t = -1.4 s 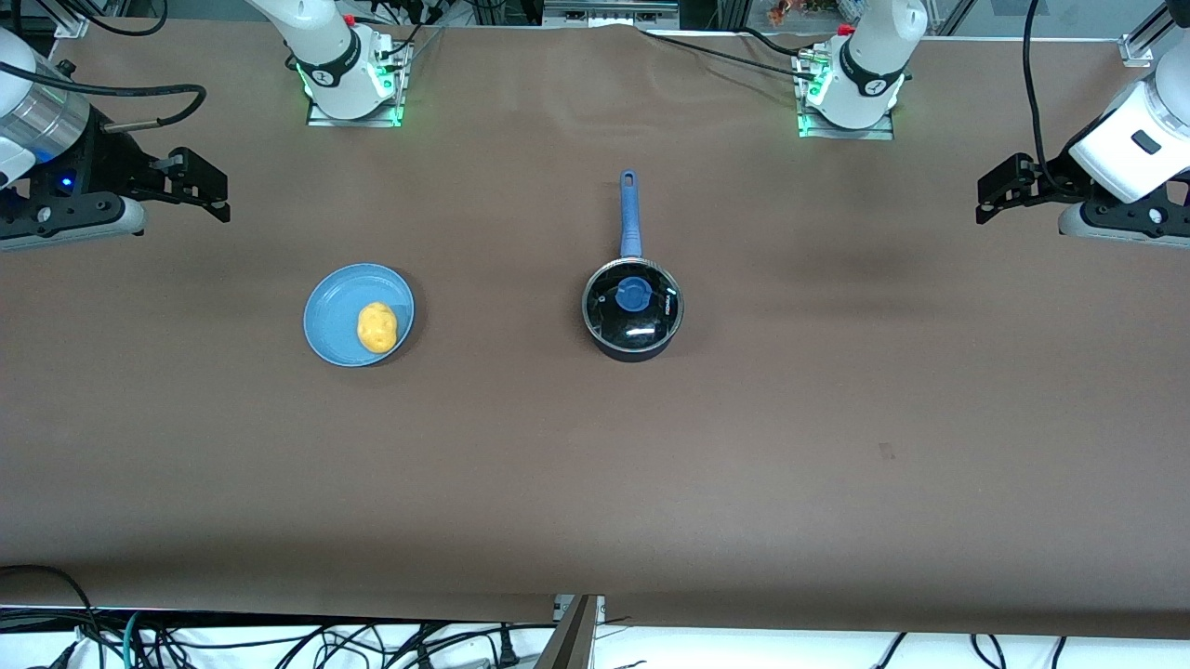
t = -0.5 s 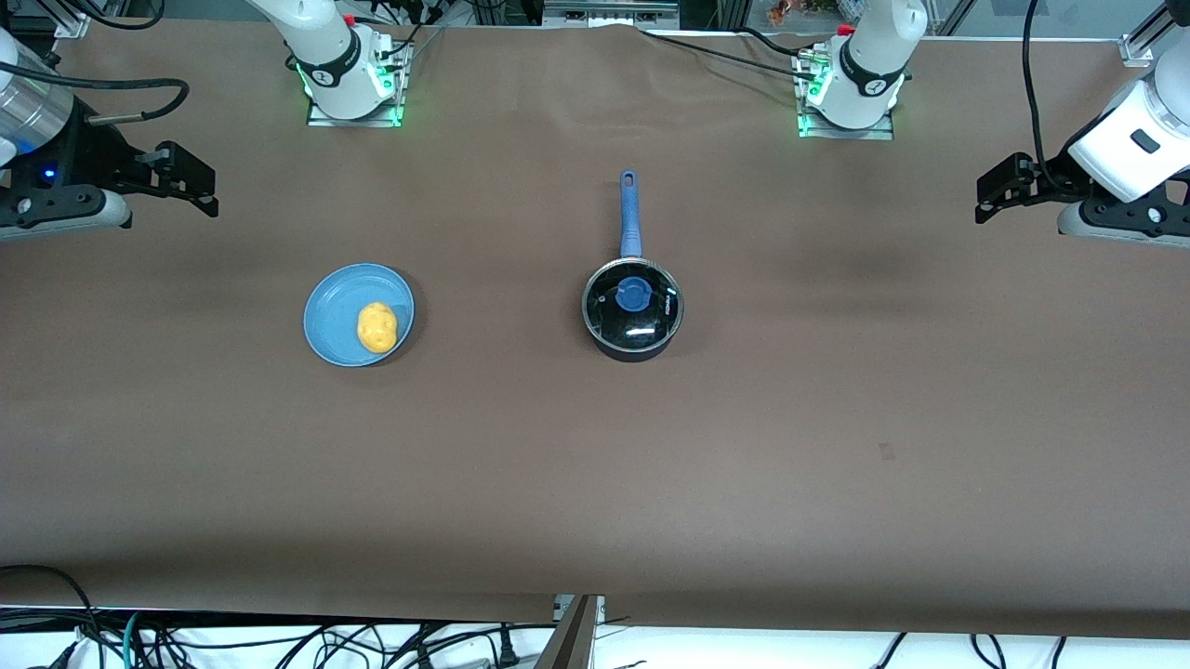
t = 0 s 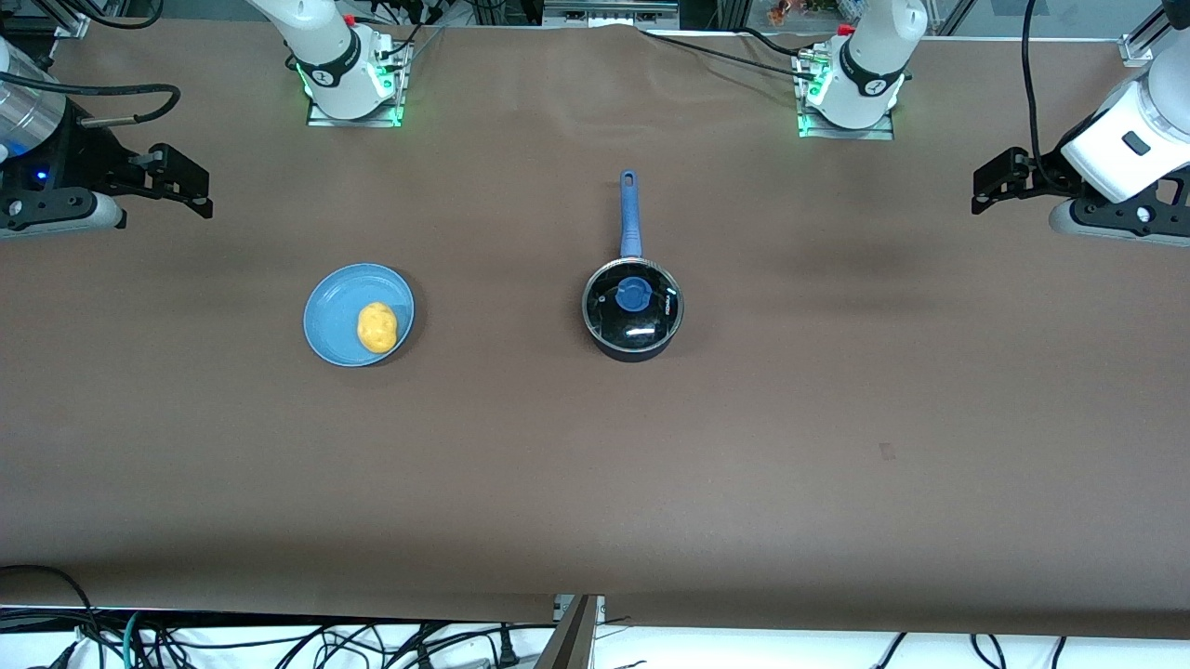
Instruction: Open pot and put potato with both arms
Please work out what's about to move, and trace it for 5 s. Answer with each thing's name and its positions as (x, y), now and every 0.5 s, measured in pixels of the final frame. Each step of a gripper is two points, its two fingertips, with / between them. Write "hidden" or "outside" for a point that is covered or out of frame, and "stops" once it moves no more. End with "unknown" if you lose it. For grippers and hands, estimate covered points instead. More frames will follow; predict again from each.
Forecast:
glass lid with blue knob: (632, 305) (632, 305) (632, 305) (632, 305) (632, 305) (632, 305) (632, 305) (632, 305) (663, 300) (796, 324) (912, 345)
robot's left gripper: (975, 207)/(1050, 216) (892, 206)/(960, 227) (755, 229)/(815, 251) (639, 251)/(697, 261) (612, 282)/(665, 290) (604, 287)/(655, 295) (609, 290)/(652, 298) (616, 293)/(648, 300) (640, 283)/(676, 288) (779, 304)/(819, 310) (916, 333)/(953, 345)
robot's right gripper: (129, 222)/(207, 212) (118, 223)/(197, 215) (131, 223)/(207, 215) (215, 271)/(282, 264) (262, 297)/(324, 292) (270, 306)/(330, 301) (257, 296)/(320, 292) (240, 284)/(305, 279) (262, 301)/(323, 296) (307, 325)/(360, 320) (347, 338)/(396, 336)

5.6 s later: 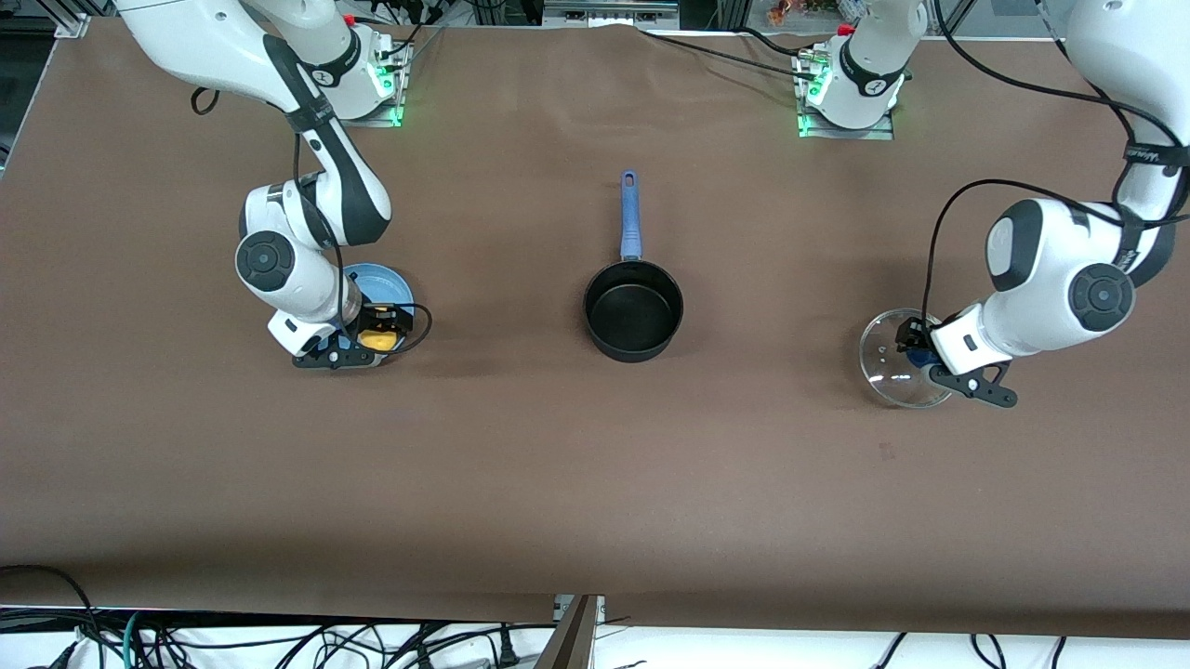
yellow potato: (377, 327) (382, 325) (392, 316) (403, 304) (496, 277) (601, 265) (630, 291) (628, 329) (652, 307) (638, 308) (636, 307)
robot's left gripper: (902, 347)/(934, 358) (890, 350)/(919, 361) (882, 351)/(914, 362) (901, 345)/(950, 363) (963, 294)/(1026, 309) (992, 240)/(1068, 256) (999, 213)/(1077, 227) stops
robot's right gripper: (354, 334)/(402, 332) (362, 333)/(400, 331) (366, 333)/(397, 332) (373, 319)/(406, 318) (464, 285)/(499, 289) (595, 251)/(628, 259) (606, 278)/(638, 286) (598, 279)/(647, 291) (556, 305)/(610, 319) (449, 294)/(511, 306) (275, 252)/(343, 257)

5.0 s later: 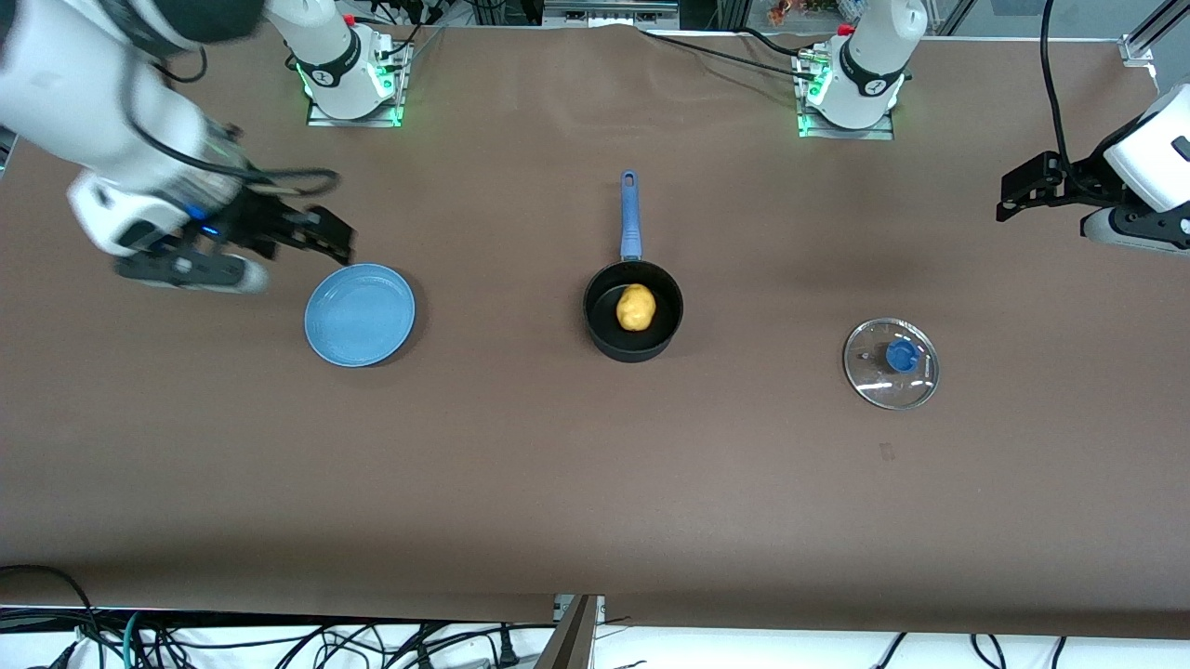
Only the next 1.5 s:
robot's right gripper: (277, 253)/(345, 258) (155, 201)/(228, 200) stops

